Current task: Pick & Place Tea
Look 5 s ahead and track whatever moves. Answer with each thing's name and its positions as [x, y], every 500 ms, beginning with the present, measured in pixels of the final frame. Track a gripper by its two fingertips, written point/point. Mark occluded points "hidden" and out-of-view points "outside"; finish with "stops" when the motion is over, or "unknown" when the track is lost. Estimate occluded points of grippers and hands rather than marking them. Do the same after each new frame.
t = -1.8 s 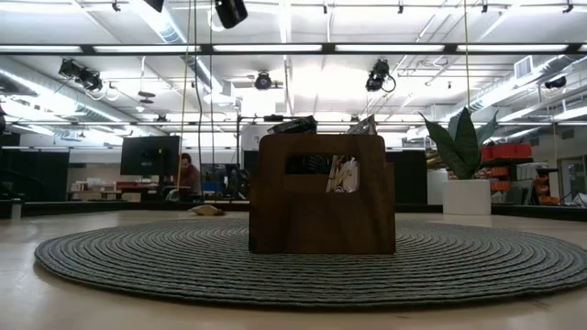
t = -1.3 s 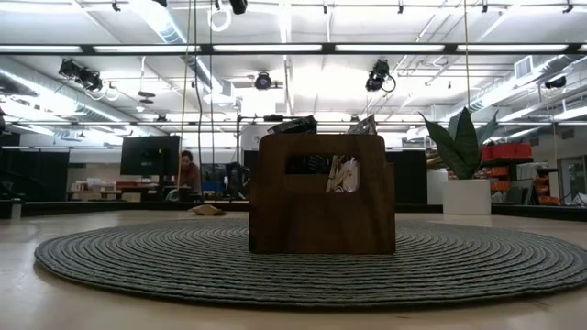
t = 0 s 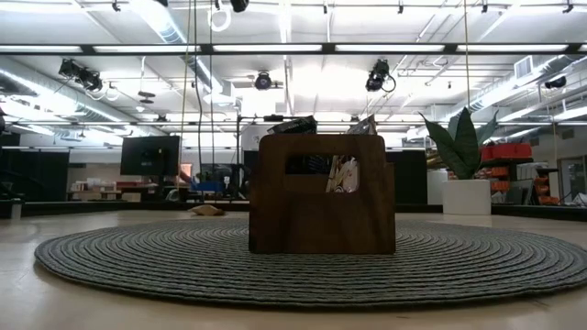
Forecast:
pale tea packet: hidden hidden hidden hidden hidden hidden hidden [326, 32] [336, 83] [344, 110] [343, 113]
robot's left gripper: outside outside outside outside outside outside outside [218, 2]/outside stops
robot's right gripper: outside outside outside outside outside outside outside outside [340, 70]/[340, 70] [341, 97]/[341, 97] [340, 99]/[340, 99]

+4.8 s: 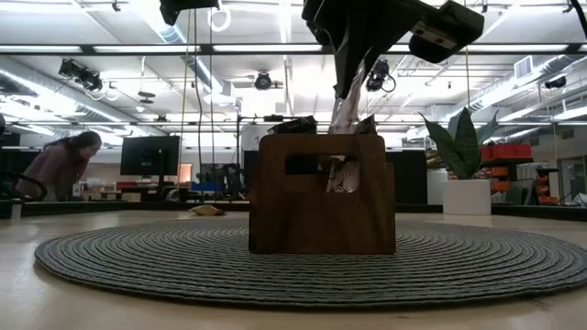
pale tea packet: [346, 113] [338, 115] [336, 172] [334, 176] stops
robot's left gripper: [217, 5]/outside [217, 5]/outside [217, 5]/outside [214, 12]/[214, 1] [206, 25]/[206, 14] [217, 48]/[217, 40] [225, 85]/[226, 81] [220, 140]/[220, 141] [216, 179]/[216, 180] [209, 199]/[207, 202] [206, 203]/[205, 205]
robot's right gripper: [345, 98]/[345, 98] [338, 97]/[338, 97] [328, 93]/[351, 103] [302, 41]/[326, 58] [305, 9]/[312, 17] outside outside outside outside outside outside

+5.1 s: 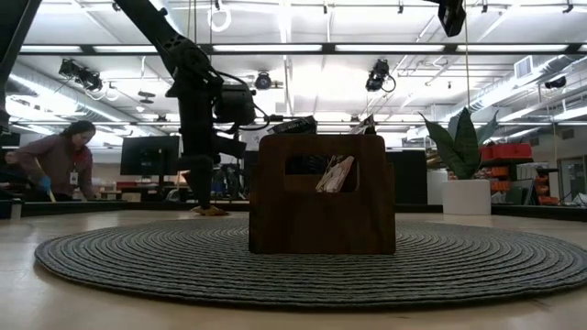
tan tea packet: [209, 211] [207, 211] [219, 182] [243, 130] [278, 66] [287, 34] [292, 24] [295, 21] [305, 21] [347, 23] [384, 23]
robot's left gripper: [206, 204]/[206, 205] [205, 205]/[205, 205] [213, 181]/[213, 181] [238, 126]/[238, 126] [266, 62]/[266, 62] [266, 30]/[266, 30] [271, 23]/[271, 23] [273, 22]/[273, 22] [269, 28]/[268, 28] [288, 16]/[286, 11] outside
robot's right gripper: outside outside outside [389, 0]/[390, 10] [354, 11]/[362, 44] [326, 15]/[333, 47] [312, 16]/[321, 48] [291, 12]/[297, 33] [298, 27]/[298, 27] [347, 31]/[347, 31] [392, 26]/[392, 26]

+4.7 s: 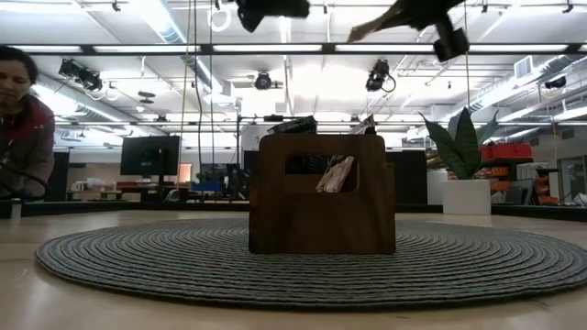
tan tea packet: [374, 25] [391, 22] [377, 9] [336, 1] [327, 21] [338, 65] [342, 92] [343, 110] [340, 115] [328, 148] [317, 181]
robot's left gripper: [304, 15]/[304, 9] outside outside outside outside outside outside outside outside outside [143, 9]/outside
robot's right gripper: [372, 26]/[372, 26] [395, 23]/[395, 23] [389, 7]/[389, 7] outside [332, 15]/[332, 15] [338, 59]/[338, 59] [341, 87]/[341, 87] [339, 101]/[342, 102] [333, 105]/[341, 108] [323, 101]/[345, 110] [313, 45]/[335, 61]

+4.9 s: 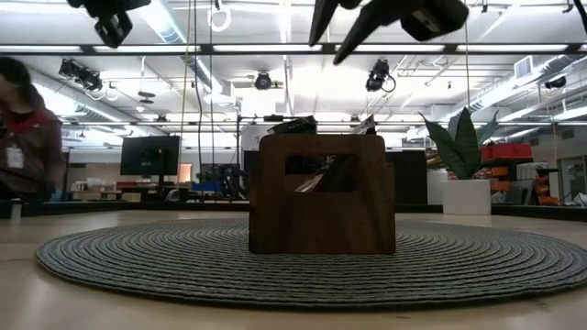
robot's left gripper: [154, 2]/outside [101, 29]/[96, 19] [47, 85]/[42, 81] outside outside outside outside outside [39, 107]/[37, 107] [163, 47]/[162, 47] outside
robot's right gripper: [313, 54]/[335, 69] [332, 32]/[348, 48] outside/[354, 8] [362, 12]/[368, 23] [357, 17]/[363, 27] [354, 15]/[360, 25] [352, 13]/[359, 24] [351, 10]/[359, 22] outside outside outside

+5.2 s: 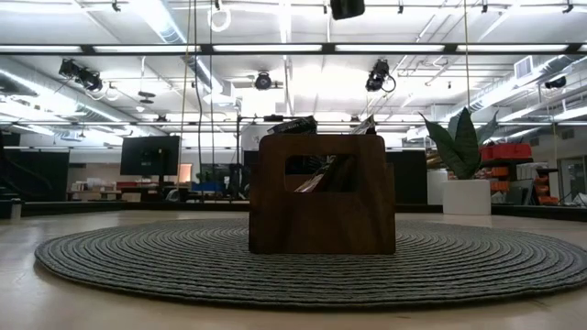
brown tea packet: hidden hidden hidden hidden [328, 0] hidden [332, 16] [330, 63] [328, 104] [323, 126] [319, 140]
robot's left gripper: outside outside outside [229, 13]/[227, 13] [242, 23]/[243, 20] [203, 3]/[204, 2] outside outside outside stops
robot's right gripper: outside outside outside outside outside outside outside [336, 9]/[336, 9] [347, 74]/[347, 74] [341, 88]/[341, 88] [330, 102]/[335, 105]

